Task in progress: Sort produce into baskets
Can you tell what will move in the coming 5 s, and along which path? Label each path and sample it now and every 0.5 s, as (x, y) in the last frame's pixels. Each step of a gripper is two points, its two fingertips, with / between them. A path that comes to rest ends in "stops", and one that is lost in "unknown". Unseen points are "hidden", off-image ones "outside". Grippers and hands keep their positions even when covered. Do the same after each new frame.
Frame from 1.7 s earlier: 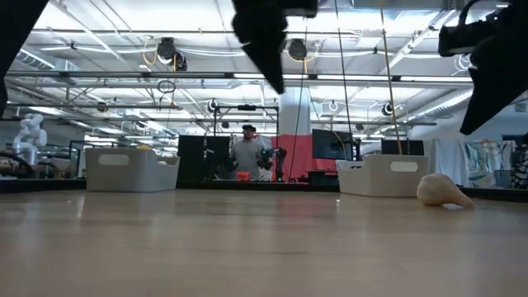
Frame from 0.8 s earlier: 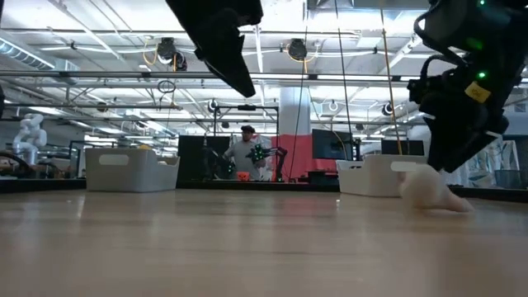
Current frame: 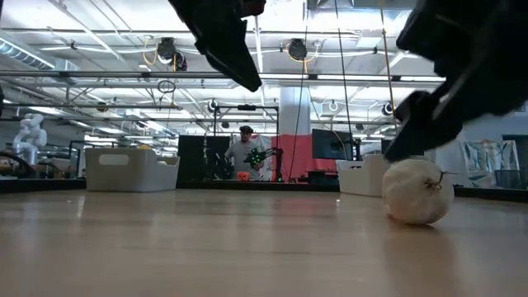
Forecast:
beige garlic bulb: (417, 191) (406, 192) (395, 193) (369, 191) (370, 191) (371, 190) (370, 190) (371, 172) (374, 142) (377, 112) hidden
robot's left gripper: (257, 89)/(260, 85) (264, 86)/(268, 81) (268, 103)/(270, 101) (287, 107)/(291, 104) (285, 113)/(289, 112) (287, 111)/(292, 109) (289, 114)/(294, 112) (289, 124)/(294, 122) (293, 120)/(298, 118) (300, 113)/(306, 110) (300, 113)/(306, 110)
robot's right gripper: (436, 115)/(391, 150) (443, 247)/(368, 218) (434, 234)/(367, 214) (392, 193)/(367, 189) (414, 175)/(405, 172) (396, 128)/(380, 132) (410, 217)/(377, 205) (411, 226)/(389, 220) (420, 182)/(417, 181) (382, 112)/(383, 111) (386, 140)/(389, 138)

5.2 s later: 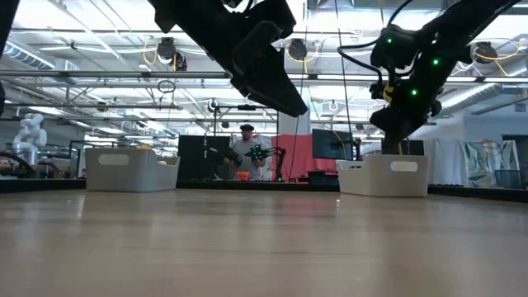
robot's left gripper: (300, 113)/(306, 110) (283, 77)/(286, 69) (228, 29)/(229, 15) (184, 47)/(184, 43) (145, 97)/(146, 92) (133, 80)/(132, 74) (135, 79)/(134, 76) (135, 81)/(135, 80) (138, 90)/(138, 90) stops
robot's right gripper: (386, 148)/(391, 145) (377, 145)/(384, 146) (388, 72)/(388, 83) (411, 62)/(407, 75) (414, 74)/(410, 84) (421, 55)/(415, 68) (437, 45)/(421, 59) (428, 66)/(426, 68) (428, 69)/(428, 69) (425, 84)/(425, 84) (423, 80)/(423, 80)

